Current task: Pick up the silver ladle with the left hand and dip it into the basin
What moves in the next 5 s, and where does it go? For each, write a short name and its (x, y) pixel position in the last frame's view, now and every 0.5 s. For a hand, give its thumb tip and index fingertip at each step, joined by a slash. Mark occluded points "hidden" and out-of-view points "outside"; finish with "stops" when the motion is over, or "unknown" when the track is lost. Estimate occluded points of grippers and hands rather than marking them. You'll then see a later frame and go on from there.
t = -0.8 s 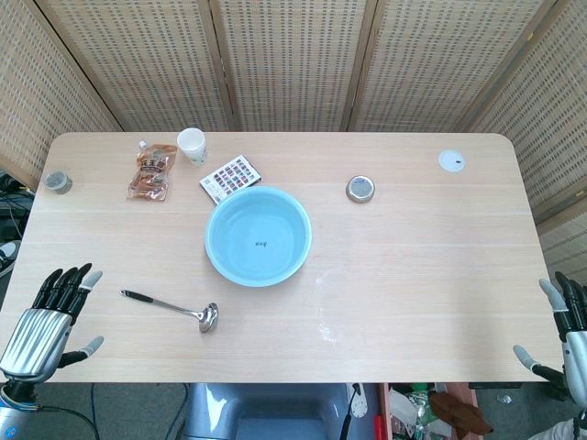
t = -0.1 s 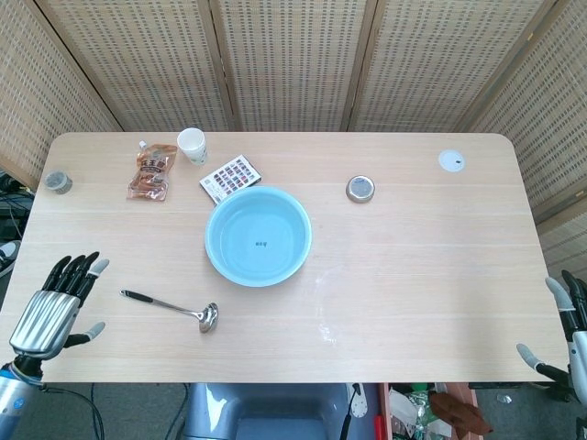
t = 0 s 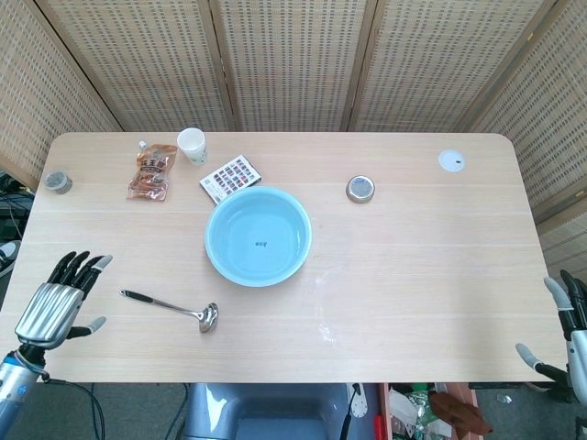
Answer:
silver ladle with black handle: (174, 309) (174, 309) (174, 309) (174, 309) (174, 309) (174, 309) (173, 311) (176, 308) (189, 302) (201, 276) (218, 250)
left robot hand: (105, 318)/(111, 257) (118, 309)/(127, 268) (130, 302)/(141, 279) (137, 304)/(144, 288) (141, 305)/(148, 292) (145, 305)/(152, 294) (146, 304)/(152, 295) (147, 300)/(150, 292) (156, 295)/(160, 285) (165, 270)/(169, 259) (179, 244)/(184, 232)
right robot hand: (517, 345)/(546, 279) (514, 344)/(540, 277) (510, 344)/(534, 276) (509, 344)/(533, 277) (510, 345)/(534, 278) (512, 346)/(535, 278) (512, 346)/(536, 279) (513, 346)/(537, 279) (515, 346)/(540, 279) (516, 343)/(543, 276) (523, 338)/(553, 271)

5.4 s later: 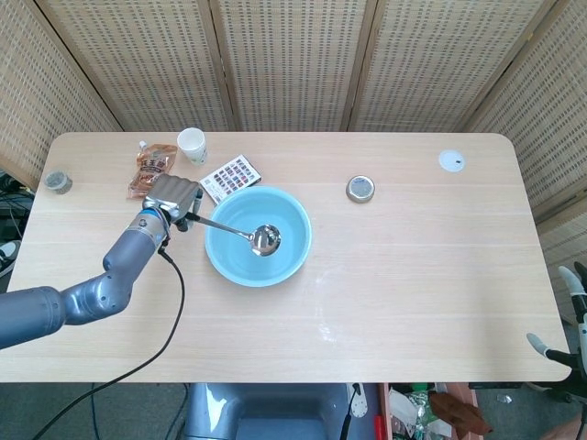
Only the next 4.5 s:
silver ladle with black handle: (232, 230) (237, 229) (238, 230) (240, 230) (241, 231) (241, 232) (242, 234) (246, 227) (250, 218) (249, 225)
left robot hand: (191, 223)/(195, 211) (201, 221)/(206, 210) (208, 219)/(214, 210) (214, 219)/(221, 210) (216, 219)/(224, 210) (219, 220)/(226, 212) (221, 225)/(229, 216) (221, 219)/(228, 210) (219, 211)/(226, 202) (215, 216)/(221, 207)
right robot hand: (528, 335)/(560, 268) (531, 333)/(563, 266) (532, 332)/(566, 266) (536, 332)/(571, 266) (539, 332)/(575, 266) (541, 332)/(577, 266) (541, 333)/(579, 266) (539, 333)/(575, 266) (537, 333)/(571, 267) (536, 333)/(570, 267)

